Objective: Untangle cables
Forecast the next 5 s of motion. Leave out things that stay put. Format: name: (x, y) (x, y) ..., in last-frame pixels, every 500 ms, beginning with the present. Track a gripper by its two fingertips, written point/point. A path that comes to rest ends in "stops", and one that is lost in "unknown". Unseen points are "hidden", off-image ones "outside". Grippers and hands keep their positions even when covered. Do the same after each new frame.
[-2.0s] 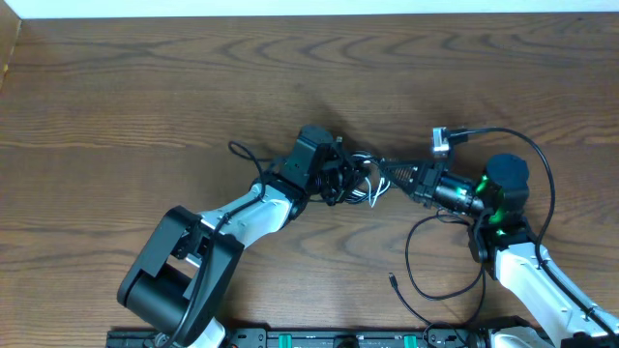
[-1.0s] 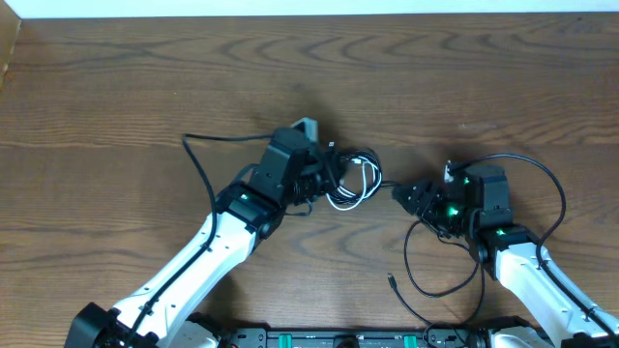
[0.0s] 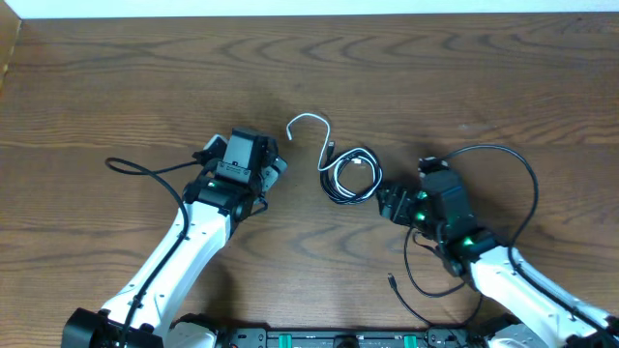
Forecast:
white cable: (340, 162) (339, 169) (339, 178) (346, 177) (349, 182) (350, 184) (350, 184) (350, 183) (350, 182) (351, 180) (356, 157)
robot's left gripper: (241, 192)/(272, 160) (249, 204)/(282, 174) (253, 207)/(287, 179) (256, 208)/(292, 181) (270, 208)/(306, 186) (323, 200)/(362, 194) (352, 178)/(391, 177) (369, 184)/(399, 182) (379, 189)/(398, 187) (384, 187)/(386, 187) (383, 145)/(384, 145)
robot's right gripper: (378, 188)/(404, 195) (355, 178)/(388, 186) (368, 184)/(368, 184) (379, 194)/(388, 200) (369, 190)/(412, 209) (452, 211)/(489, 246) (466, 211)/(502, 250) (507, 213)/(540, 261) (516, 218)/(550, 267) (501, 221)/(538, 266) (476, 217)/(515, 257)

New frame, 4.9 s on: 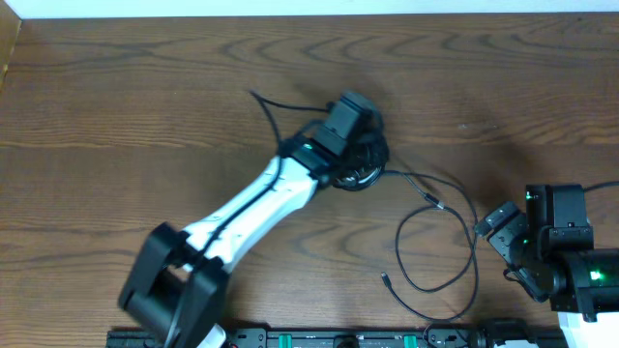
black cable: (404, 228) (399, 221) (399, 219) (405, 225) (409, 230) (411, 234) (401, 230) (414, 236) (416, 236) (417, 233) (416, 226)
white cable: (358, 159) (348, 151) (350, 151) (365, 160) (377, 168) (377, 172) (352, 162) (377, 172) (381, 184) (383, 192) (383, 194)
robot's left gripper: (384, 151)/(385, 151) (371, 138)/(373, 137) (381, 145)/(382, 145) (395, 157)/(397, 157) (407, 166)/(408, 166) (416, 183)/(417, 183) (377, 161)/(379, 161) (406, 171)/(408, 172) (404, 183)/(406, 184) (409, 201)/(411, 202) (410, 204)/(411, 205)
robot's right gripper: (486, 220)/(525, 263) (435, 214)/(467, 245) (415, 207)/(424, 240) (413, 185)/(416, 225) (420, 193)/(420, 203) (423, 175)/(425, 194) (417, 171)/(425, 200) (400, 173)/(403, 212) (402, 195)/(402, 195) (400, 169)/(400, 169) (383, 177)/(383, 177)

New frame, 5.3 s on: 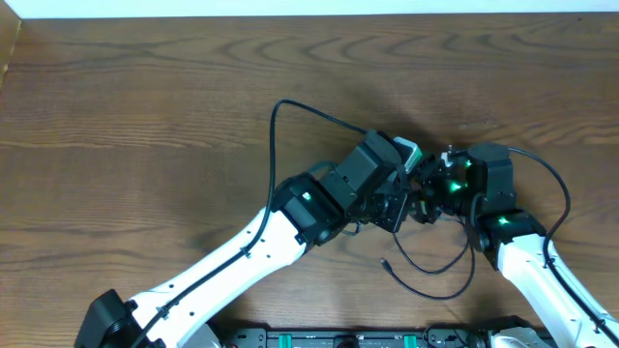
black cable: (416, 226) (394, 221) (387, 217) (391, 215) (395, 214) (398, 212) (400, 211) (397, 208) (392, 197) stops
white cable: (381, 192) (342, 184) (334, 185) (344, 193) (352, 196) (361, 196) (367, 196) (362, 192) (346, 183) (350, 187) (354, 192)
robot's left gripper: (408, 200)/(410, 201) (367, 159)/(369, 159) (345, 151)/(346, 148) (354, 157)/(355, 154) (341, 169)/(358, 136) (307, 172)/(350, 170) (363, 179)/(371, 181) (344, 175)/(347, 175) (342, 172)/(344, 172) (363, 177)/(365, 177) (364, 179)/(366, 180)
robot's right gripper: (387, 163)/(393, 191) (405, 164)/(424, 192) (389, 197)/(410, 205) (359, 196)/(376, 194) (373, 190)/(373, 190) (387, 188)/(387, 188) (391, 197)/(391, 197) (390, 200)/(400, 200) (391, 198)/(398, 197) (376, 203)/(383, 201) (375, 195)/(383, 193)

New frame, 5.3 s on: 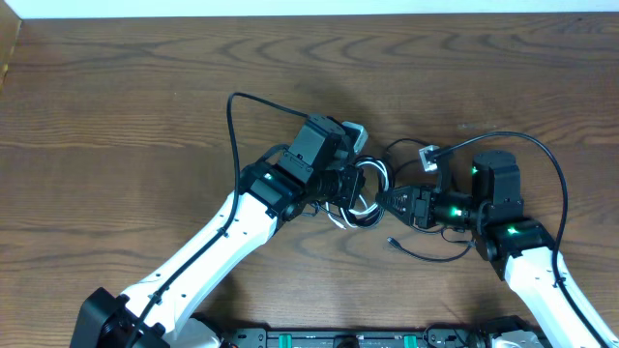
black cable: (395, 199) (397, 198) (397, 197) (394, 197) (390, 199) (386, 202) (383, 204) (381, 204) (381, 204) (380, 201) (381, 193)
white cable: (357, 194) (364, 194) (363, 194) (358, 195) (348, 198) (338, 201) (330, 204) (332, 203) (332, 203) (332, 200) (339, 188)
robot's left gripper: (359, 181)/(361, 181) (376, 182)/(378, 183) (373, 179)/(375, 180) (359, 168)/(361, 169) (352, 177)/(354, 177) (329, 194)/(331, 194) (326, 187)/(328, 187) (331, 188)/(333, 188) (331, 188)/(333, 188) (330, 182)/(332, 181) (329, 173)/(332, 173)
robot's right gripper: (378, 197)/(388, 196) (374, 199)/(384, 197) (369, 205)/(375, 203) (369, 210)/(370, 209) (366, 204)/(366, 200) (370, 193)/(369, 180) (377, 185)/(385, 181) (354, 199)/(370, 194) (356, 197)/(356, 197) (346, 196)/(346, 196) (364, 213)/(364, 213)

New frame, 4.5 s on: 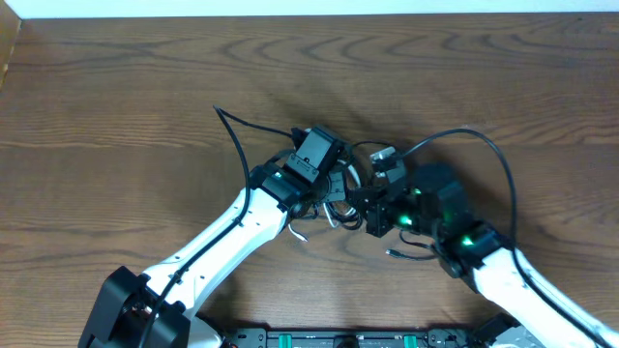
black cable: (380, 201) (381, 193) (380, 187) (379, 181) (382, 187) (382, 190) (382, 192) (383, 197) (379, 193) (383, 200) (383, 201)
white cable: (332, 200) (339, 188) (334, 185) (329, 183) (342, 184) (347, 185) (344, 183) (340, 181) (327, 174) (342, 180) (343, 181)
robot's left gripper: (330, 182)/(332, 181) (329, 173)/(332, 173) (319, 169)/(321, 168) (321, 166)/(323, 165) (352, 171)/(353, 171) (353, 172)/(354, 172) (350, 171)/(351, 171) (332, 163)/(334, 162) (317, 155)/(319, 154) (341, 165)/(343, 165) (348, 169)/(350, 169)
robot's right gripper: (346, 196)/(346, 196) (364, 213)/(364, 213) (411, 221)/(411, 221) (415, 217)/(430, 217) (384, 199)/(395, 198) (360, 199)/(369, 198) (358, 198)/(358, 198) (363, 207)/(363, 207) (382, 239)/(383, 235) (391, 202)/(409, 194) (364, 186)/(382, 180)

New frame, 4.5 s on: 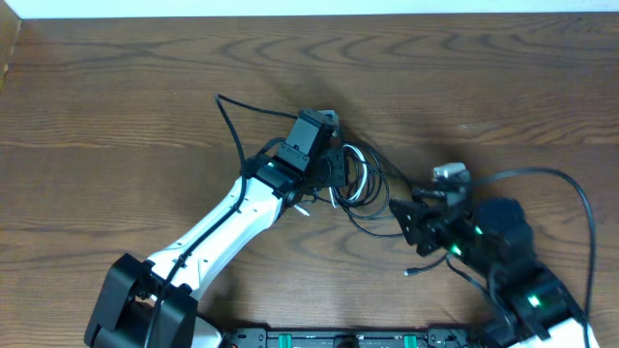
black cable: (383, 200) (383, 201) (383, 202) (384, 209) (388, 224) (391, 237) stops
white cable: (342, 180) (343, 181) (344, 182) (345, 188) (348, 201) (351, 214) (353, 226) (356, 229) (359, 228) stops
robot's left gripper: (341, 165)/(343, 165) (348, 169)/(350, 169) (348, 169)/(350, 169) (348, 169)/(349, 169) (331, 161)/(341, 160) (312, 163)/(347, 148) (312, 172)/(343, 160) (324, 175)/(358, 180) (359, 169)/(383, 180) (363, 169)/(380, 175) (377, 174)/(378, 175)
robot's right gripper: (391, 202)/(409, 194) (364, 186)/(382, 180) (361, 179)/(377, 173) (363, 180)/(363, 180) (364, 197)/(364, 197) (377, 208)/(377, 208) (380, 201)/(380, 201) (390, 189)/(390, 189) (395, 186)/(395, 186) (392, 188)/(392, 188) (391, 189)/(391, 189)

